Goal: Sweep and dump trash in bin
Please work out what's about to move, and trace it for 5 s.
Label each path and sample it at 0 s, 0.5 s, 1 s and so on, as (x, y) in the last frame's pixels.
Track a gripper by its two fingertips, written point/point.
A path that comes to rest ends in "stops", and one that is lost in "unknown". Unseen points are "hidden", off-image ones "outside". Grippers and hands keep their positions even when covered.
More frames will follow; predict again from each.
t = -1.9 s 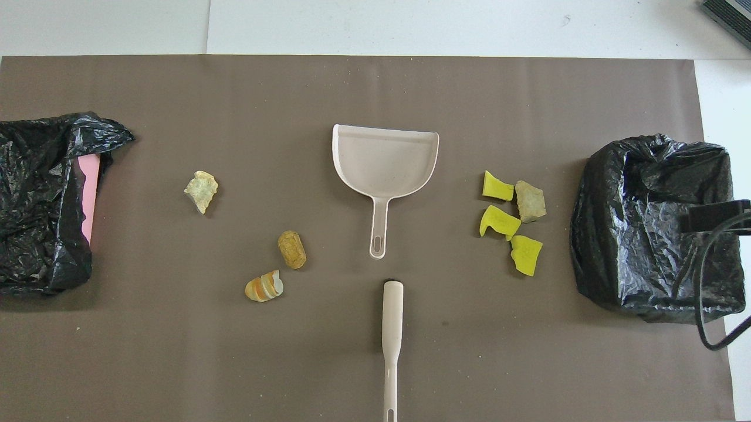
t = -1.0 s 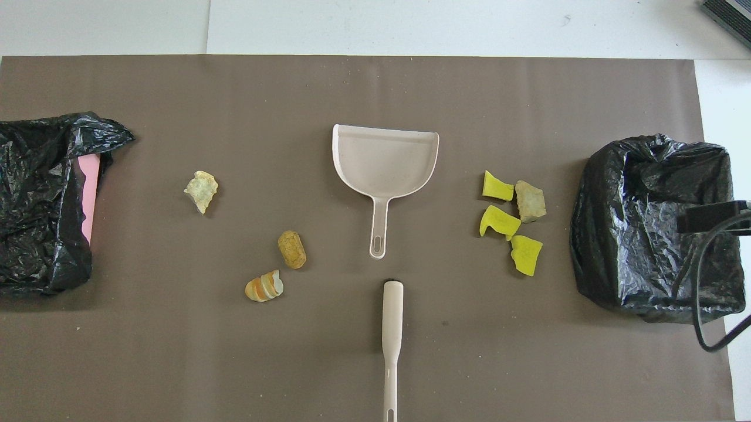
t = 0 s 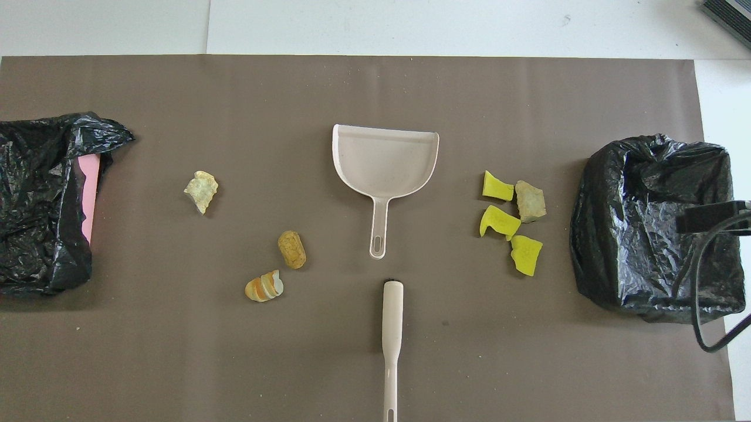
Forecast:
robot's left gripper: outside outside outside outside (11, 260)/outside (154, 299)/(81, 290) (274, 335)/(212, 327) (347, 373)/(291, 362) (398, 395)/(349, 385) (406, 402)/(359, 392) (403, 396)/(361, 388)
robot's right gripper: outside/(683, 224) outside/(683, 224) outside/(683, 224) outside/(683, 224) outside/(683, 224) outside/(683, 224) outside/(681, 225) (693, 218)/(628, 221) (600, 188)/(543, 193) (566, 168)/(512, 169) (556, 170)/(503, 171)

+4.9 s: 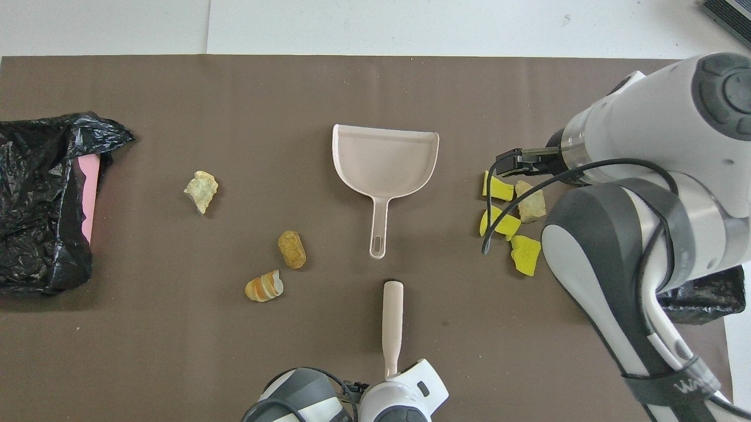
beige dustpan: (385, 173) (385, 173) (385, 173) (385, 173) (385, 173) (385, 173) (379, 173) (363, 178) (361, 203) (363, 231) (359, 237)
beige hand brush: (392, 351) (390, 352) (364, 349) (276, 302) (176, 243) (141, 210) (149, 204) (205, 220) (213, 238) (203, 261) (196, 310)
striped croissant piece: (202, 191) (202, 191) (202, 191) (202, 191) (202, 191) (202, 191) (202, 191) (240, 201) (267, 215) (284, 227) (284, 227)
robot's left gripper: (404, 397)/(360, 388) (390, 392)/(376, 389) (371, 392)/(358, 391) (282, 342)/(268, 343) (180, 280)/(165, 281) (137, 246)/(122, 245) (146, 238)/(133, 237) (194, 256)/(182, 253) (236, 275)/(224, 270) (198, 298)/(184, 297) (206, 343)/(191, 346)
robot's right gripper: (560, 169)/(506, 170) (513, 175)/(462, 174) (460, 180)/(412, 176) (419, 195)/(374, 193) (409, 216)/(366, 213) (406, 225)/(364, 224) (392, 229)/(377, 230) (411, 224)/(398, 232) (426, 236)/(419, 249) (433, 250)/(428, 264) (430, 255)/(425, 269)

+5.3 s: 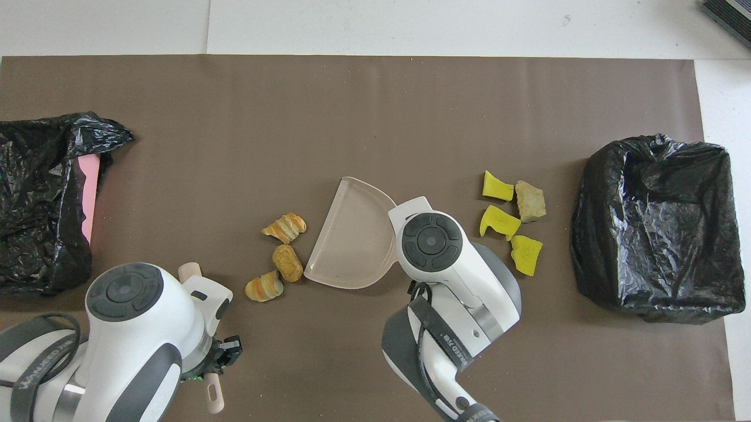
beige hand brush: (203, 335) (252, 346) (267, 305) (287, 291) (315, 292) (294, 271) (258, 245) (287, 257) (305, 273) (284, 274) (287, 306)
striped croissant piece: (284, 227) (284, 227) (284, 227) (302, 218) (322, 209) (326, 208) (326, 209) (345, 216) (366, 225) (367, 226) (382, 216)
striped croissant piece: (264, 286) (264, 286) (269, 266) (304, 248) (344, 249) (355, 250) (354, 249) (355, 249) (356, 249) (356, 249) (367, 237)
brown oval nugget: (287, 263) (284, 264) (297, 258) (318, 266) (346, 277) (356, 277) (356, 277) (356, 277) (356, 277) (356, 277) (366, 266)
robot's left gripper: (216, 367)/(202, 372) (273, 374)/(261, 382) (293, 332)/(283, 340) (296, 315)/(284, 319) (326, 332)/(314, 332) (297, 309)/(284, 307) (245, 277)/(234, 274) (280, 292)/(269, 288) (303, 308)/(292, 303) (285, 307)/(272, 306) (294, 341)/(281, 343)

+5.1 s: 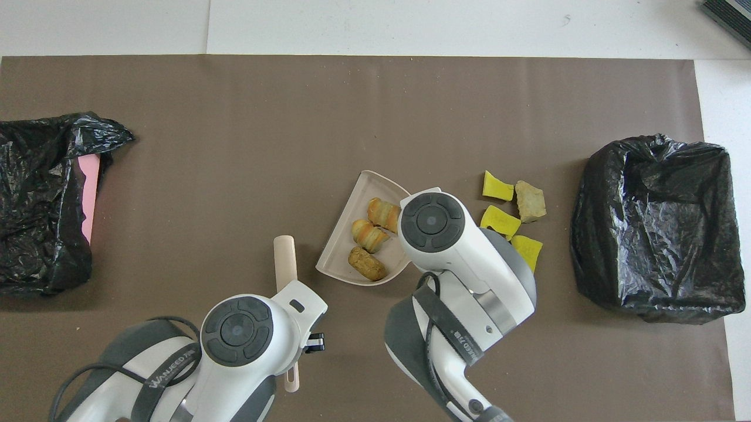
beige dustpan: (374, 232) (476, 192) (601, 176) (695, 198) (709, 221) (720, 235) (739, 239) (705, 227) (599, 191) (509, 173) (470, 158)
beige hand brush: (287, 311) (318, 342) (351, 380) (358, 382) stops
striped croissant piece: (385, 215) (486, 177) (605, 158) (692, 177) (687, 198) (671, 212) (635, 226) (635, 227) hidden hidden hidden
striped croissant piece: (368, 236) (465, 197) (585, 182) (674, 203) (672, 227) (662, 245) (659, 258) (661, 264) (661, 264) (661, 264) hidden
brown oval nugget: (367, 264) (464, 229) (585, 215) (678, 236) (673, 256) (657, 272) (639, 281) (638, 281) (638, 281) hidden hidden
robot's left gripper: (297, 346)/(284, 348) (329, 378)/(316, 380) outside outside (374, 394)/(328, 397) (294, 283)/(238, 280) (134, 233)/(58, 226) (100, 212)/(24, 203) (53, 205)/outside (47, 205)/outside (47, 205)/outside
robot's right gripper: (447, 258)/(441, 272) (563, 226)/(554, 241) (696, 206)/(688, 222) outside outside outside outside outside (700, 215)/(691, 234) (594, 221)/(583, 237) (548, 218)/(535, 232)

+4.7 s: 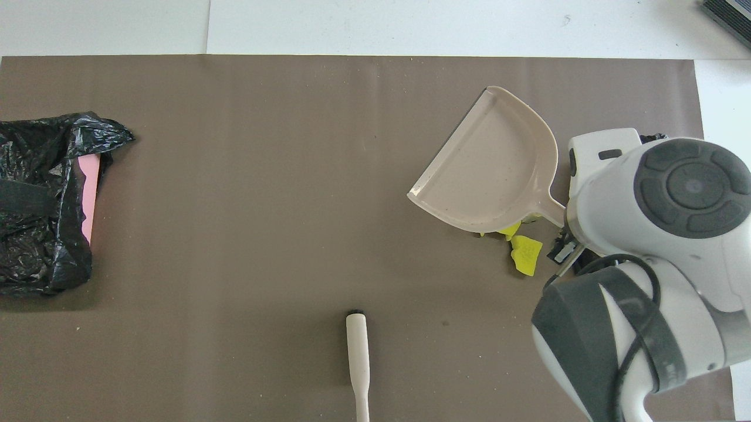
beige dustpan: (494, 165) (453, 153) (418, 145) (370, 165) (359, 170) stops
robot's left gripper: (47, 205)/outside (47, 204)/outside (25, 210)/outside (18, 205)/outside (28, 205)/outside (13, 207)/outside stops
robot's right gripper: (578, 218)/(566, 233) (528, 211)/(515, 224) (450, 216)/(434, 221) (375, 233)/(360, 233) (365, 229)/(350, 228) (378, 228)/(339, 227) (440, 221)/(389, 218) (481, 251)/(422, 250) (453, 313)/(396, 315) (408, 377)/(356, 383) (382, 401)/(336, 409)

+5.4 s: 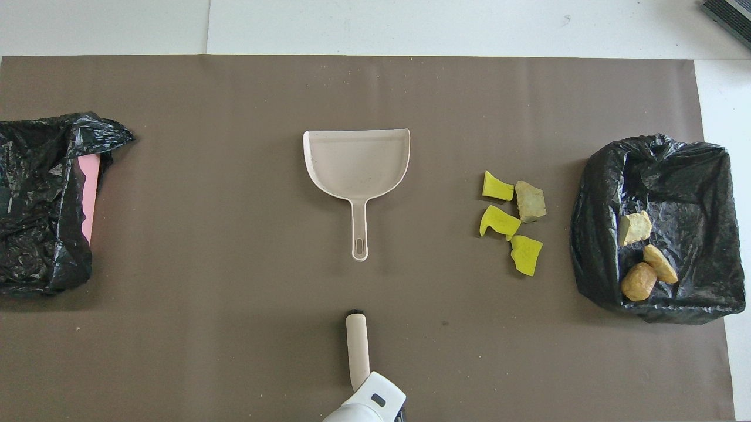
beige dustpan: (357, 175) (357, 175) (357, 175) (357, 175) (357, 175) (359, 173) (360, 171) (356, 172) (358, 195) (365, 210) (373, 220)
beige hand brush: (359, 382) (361, 382) (372, 372) (427, 333) (509, 263) (539, 226) (553, 208) (535, 227) (508, 236) (503, 243) (470, 258)
yellow sponge wedge: (496, 186) (496, 186) (496, 186) (496, 186) (496, 186) (496, 186) (496, 186) (489, 187) (459, 189) (454, 189) (445, 190)
arched yellow sponge piece: (500, 222) (500, 222) (500, 222) (500, 222) (500, 222) (500, 222) (500, 222) (490, 222) (449, 225) (432, 229) (404, 234)
tan sponge chunk: (530, 200) (530, 200) (530, 200) (530, 200) (530, 200) (530, 200) (530, 202) (517, 214) (476, 231) (463, 233) (439, 236)
squarish yellow sponge piece: (526, 254) (526, 254) (526, 254) (526, 254) (526, 254) (526, 254) (526, 254) (526, 254) hidden hidden (456, 267)
robot's left gripper: (14, 208)/outside (20, 209)/outside (169, 185)/(101, 177) (317, 188)/(267, 184) (374, 202)/(331, 200) (380, 220)/(340, 217) (358, 215)/(344, 213) (332, 220)/(320, 213) (308, 223)/(302, 210) (309, 235)/(306, 221) (321, 242)/(318, 228)
robot's right gripper: (389, 413)/(345, 421) outside (376, 421)/outside (441, 391)/(428, 392) (520, 301)/(507, 302) (560, 246)/(547, 248) (571, 241)/(559, 244) (545, 263)/(533, 266) (527, 268)/(514, 271) (545, 285)/(533, 288) (500, 293)/(489, 296)

